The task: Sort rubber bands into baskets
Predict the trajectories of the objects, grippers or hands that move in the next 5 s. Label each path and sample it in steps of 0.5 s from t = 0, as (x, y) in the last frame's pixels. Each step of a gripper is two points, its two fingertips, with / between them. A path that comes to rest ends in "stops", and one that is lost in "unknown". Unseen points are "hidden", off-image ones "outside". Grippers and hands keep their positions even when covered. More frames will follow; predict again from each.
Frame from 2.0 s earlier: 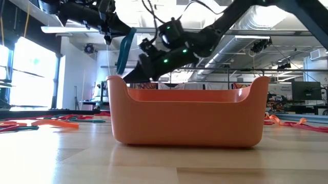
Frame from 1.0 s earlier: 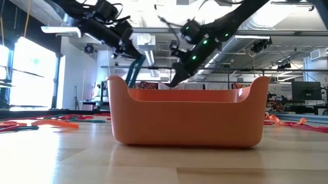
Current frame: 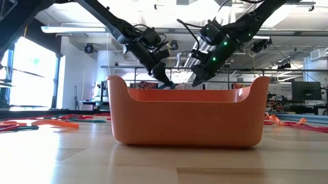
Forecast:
robot's left gripper: (170, 85)/(170, 85) (172, 85)/(174, 85) (170, 83)/(170, 83) (173, 83)/(173, 83) (174, 80)/(174, 80) (151, 70)/(151, 70) (105, 72)/(105, 72) outside outside outside outside
robot's right gripper: (193, 86)/(193, 86) (193, 86)/(193, 86) (195, 87)/(195, 87) (191, 86)/(191, 86) (185, 85)/(185, 85) (177, 81)/(177, 81) (173, 80)/(173, 80) (171, 79)/(171, 79) (170, 79)/(170, 79) (171, 80)/(171, 80) (172, 81)/(172, 81)

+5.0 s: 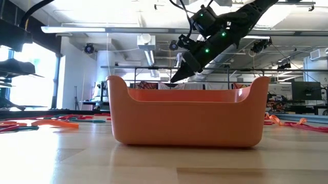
thin green rubber band: (18, 128) (17, 115) (15, 101) (58, 78) (108, 47) (135, 40) (145, 40) (147, 47) (151, 59) (160, 74) (167, 86)
dark pink rubber band: (6, 128) (6, 128) (6, 128) (10, 131) (19, 132) stops
robot's left gripper: outside outside (15, 52)/(15, 52) (67, 38)/(67, 38) (106, 22)/(106, 22) (135, 23)/(135, 23) (143, 18)/(143, 18) (143, 20)/(143, 19) (141, 44)/(142, 42) (141, 53)/(143, 51) (139, 53)/(142, 50)
robot's right gripper: (172, 81)/(172, 81) (174, 84)/(174, 84) (174, 84)/(174, 84) (173, 83)/(173, 83) (164, 73)/(164, 73) (153, 49)/(153, 53) (148, 38)/(149, 40) (149, 40)/(149, 41) (153, 50)/(153, 50) (169, 68)/(169, 68) (166, 84)/(166, 84)

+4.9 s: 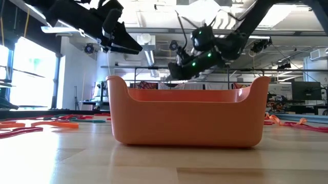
thin green rubber band: hidden hidden hidden hidden hidden hidden hidden hidden hidden (75, 74) (123, 68)
robot's left gripper: (139, 52)/(142, 50) (139, 52)/(142, 50) (139, 54)/(141, 52) (132, 65)/(133, 65) (101, 73)/(96, 71) (5, 83)/outside outside outside outside (74, 75)/(74, 75) (125, 67)/(125, 67)
robot's right gripper: (167, 80)/(167, 80) (174, 98)/(174, 98) (175, 97)/(180, 95) (168, 90)/(168, 90) (169, 84)/(169, 84) (188, 70)/(188, 70) (188, 70)/(188, 70) (188, 70)/(188, 70) (188, 73)/(188, 73) (186, 71)/(186, 71) (186, 71)/(186, 71)

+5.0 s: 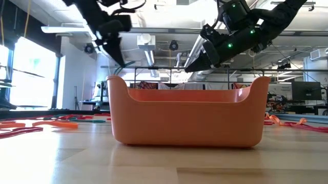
thin green rubber band: (123, 68) (152, 73) (165, 79) hidden hidden hidden hidden hidden hidden hidden hidden
robot's left gripper: (125, 67)/(125, 67) (154, 70)/(154, 70) (170, 85)/(170, 85) (166, 94)/(166, 94) (167, 95)/(168, 96) (167, 78)/(168, 78) (153, 72)/(153, 72) (130, 76)/(130, 76) (79, 97)/(77, 97) (92, 112)/(90, 113) (84, 122)/(81, 123)

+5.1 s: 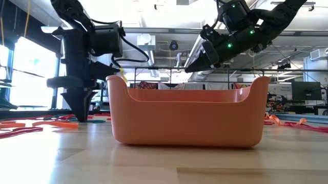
thin green rubber band: (87, 121) (89, 111) (126, 81) (149, 81) (167, 82) hidden hidden hidden hidden hidden hidden
robot's left gripper: (82, 123)/(81, 124) (100, 104)/(100, 104) (131, 75)/(131, 75) (157, 66)/(157, 66) (172, 80)/(172, 80) (164, 94)/(165, 94) (171, 90)/(173, 91) (158, 79)/(159, 79) (114, 90)/(114, 90) (79, 101)/(79, 103) (78, 112)/(79, 113)
robot's right gripper: (186, 71)/(186, 71) (186, 71)/(186, 71) (186, 71)/(186, 71) (186, 71)/(186, 71) (186, 71)/(186, 71) (186, 71)/(186, 71) (186, 71)/(186, 71) (186, 71)/(186, 71) (180, 80)/(180, 80) stops

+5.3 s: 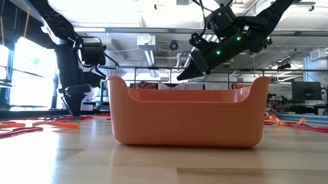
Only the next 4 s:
thin dark rubber band: (64, 118) (70, 111) (76, 104) (94, 94) (112, 86) (124, 78) (128, 71) (144, 78) (163, 89)
red rubber band: (71, 117) (71, 116) (72, 115) (77, 115) (83, 117) (86, 120) stops
robot's left gripper: (75, 119)/(76, 120) (80, 108)/(80, 108) (91, 88)/(91, 88) (103, 75)/(103, 75) (118, 66)/(118, 66) (127, 56)/(127, 56) (132, 47)/(132, 47) (150, 57)/(150, 57) (167, 67)/(167, 67)
robot's right gripper: (178, 79)/(178, 79) (178, 79)/(178, 79) (178, 79)/(178, 79) (179, 92)/(179, 92) (172, 86)/(173, 86) (165, 76)/(168, 78) (164, 66)/(168, 69) (165, 63)/(167, 65) (167, 66)/(168, 67)

